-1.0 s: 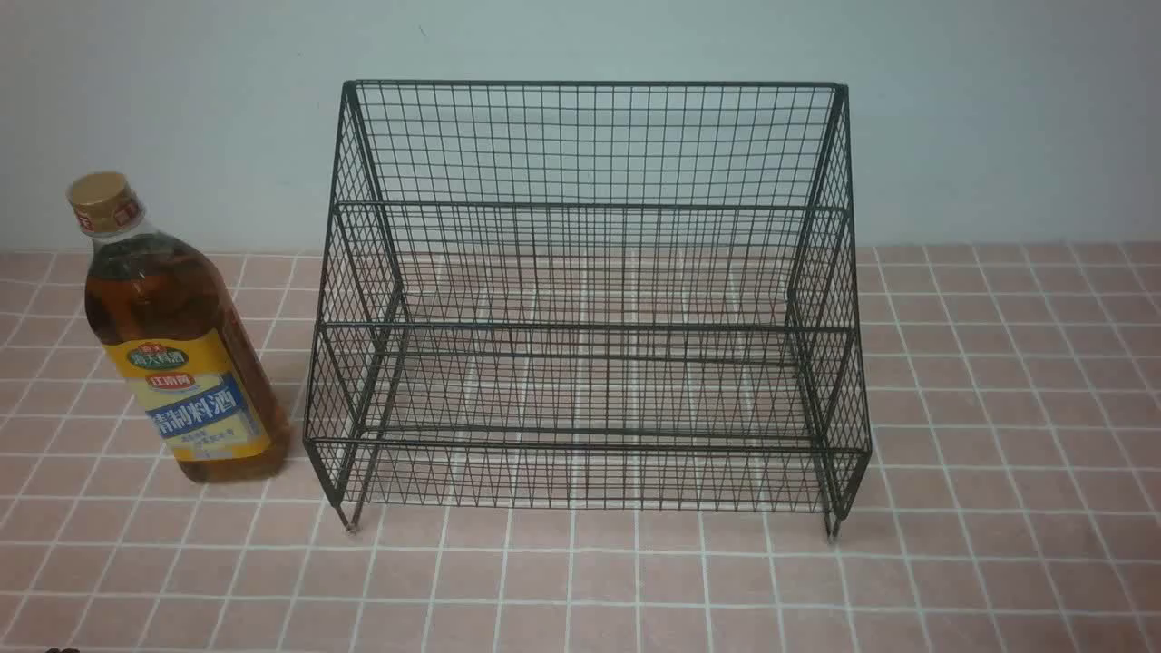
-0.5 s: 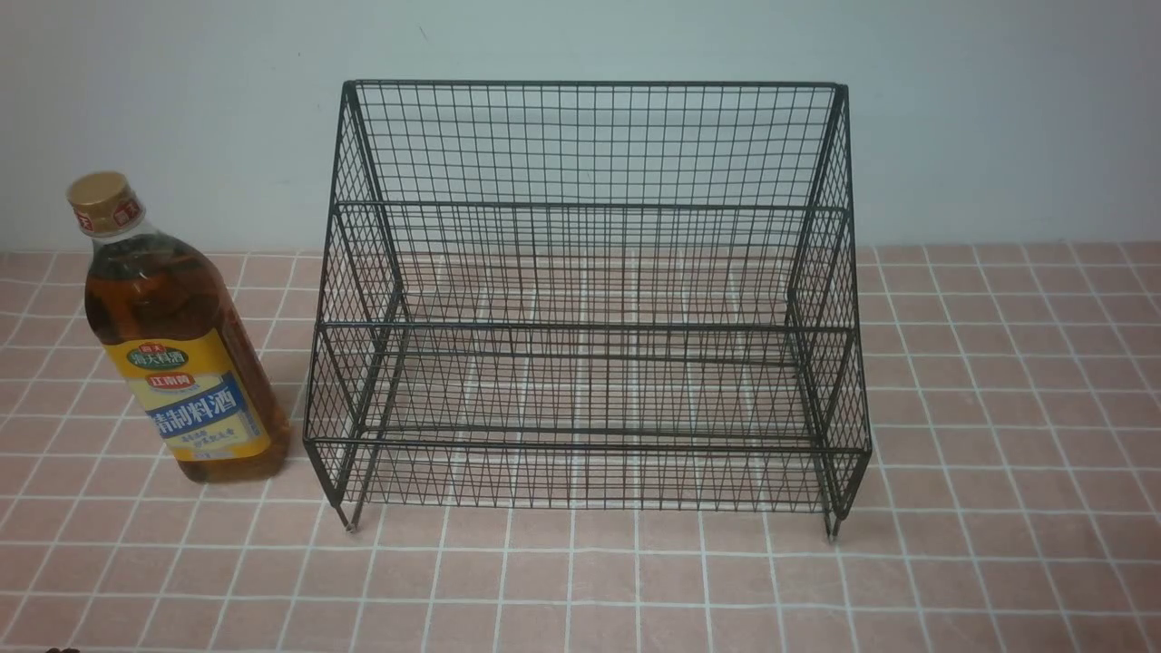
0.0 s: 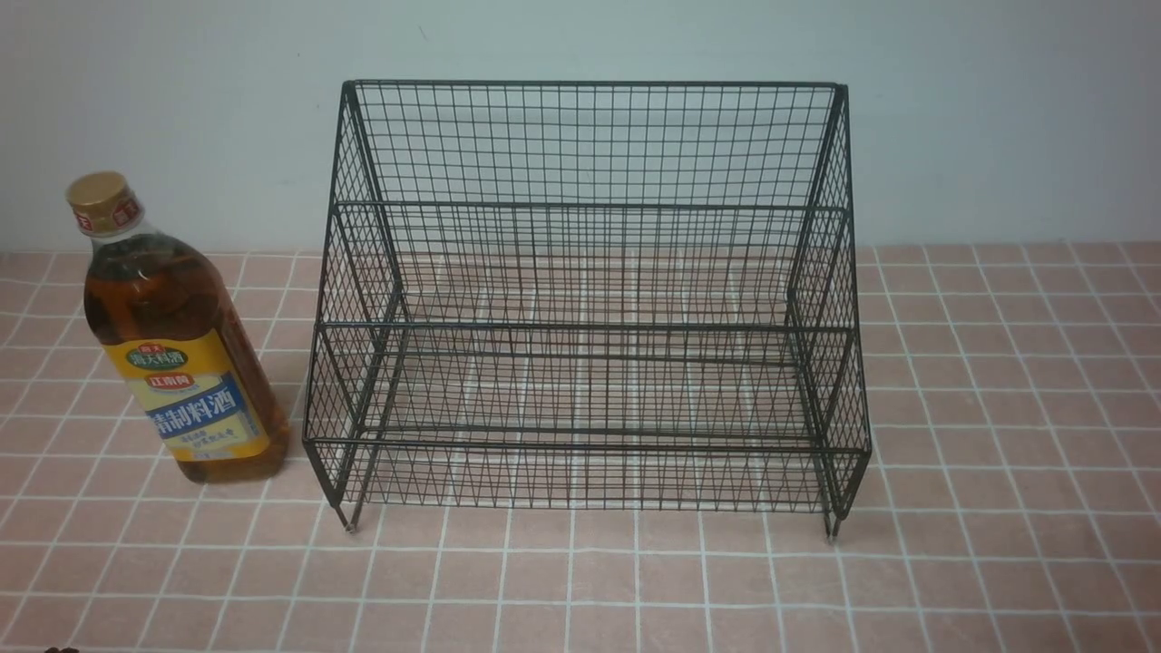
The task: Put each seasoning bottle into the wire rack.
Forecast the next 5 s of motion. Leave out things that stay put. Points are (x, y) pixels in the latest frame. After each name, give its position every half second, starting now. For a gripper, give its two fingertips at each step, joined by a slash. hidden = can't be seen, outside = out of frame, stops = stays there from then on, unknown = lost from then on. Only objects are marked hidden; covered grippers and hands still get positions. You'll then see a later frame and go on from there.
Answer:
cooking wine bottle with yellow label: (181, 339) (181, 339) (181, 339) (181, 339) (181, 339) (182, 325) (184, 307) (167, 221) (163, 0) (423, 18) (427, 93)
black robot gripper: outside outside outside (15, 203)/(100, 190) (42, 171)/(154, 157) (50, 152)/(159, 141) (55, 136)/(151, 129) (33, 36)/(120, 29) outside outside outside

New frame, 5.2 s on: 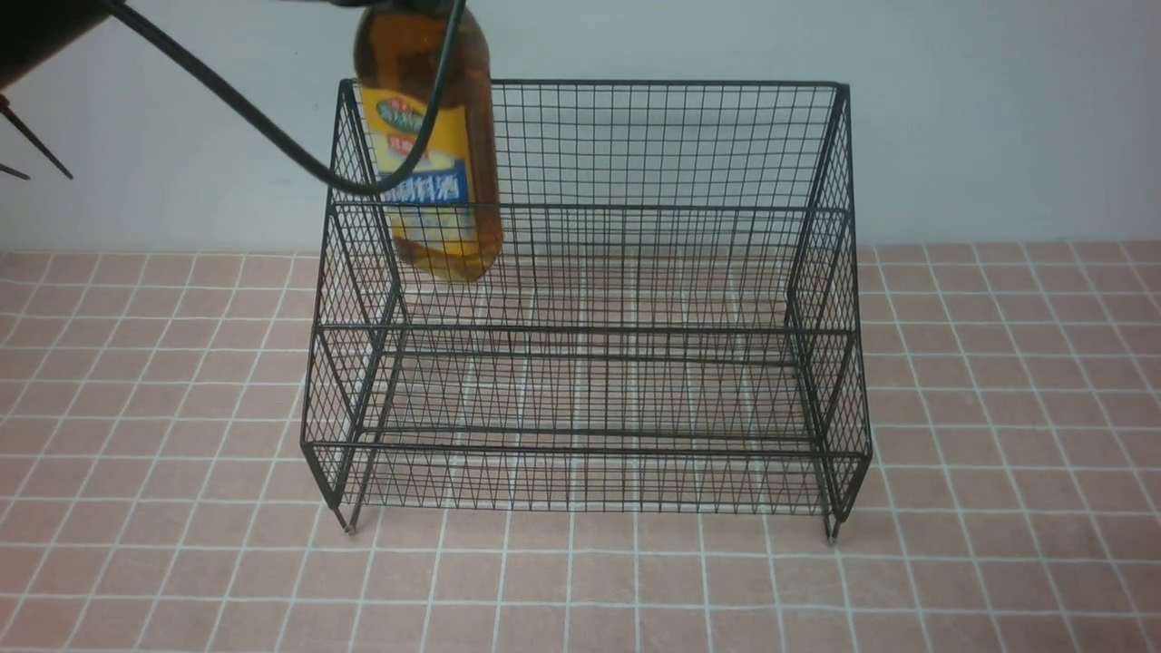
cooking wine bottle with yellow label: (428, 123) (429, 176) (455, 205) stops
black robot gripper: outside (405, 12)/(455, 32) (421, 33)/(472, 54) outside (189, 167)/(202, 250) (140, 352)/(139, 472) (113, 518)/(108, 636) (65, 608)/(62, 651) outside outside outside

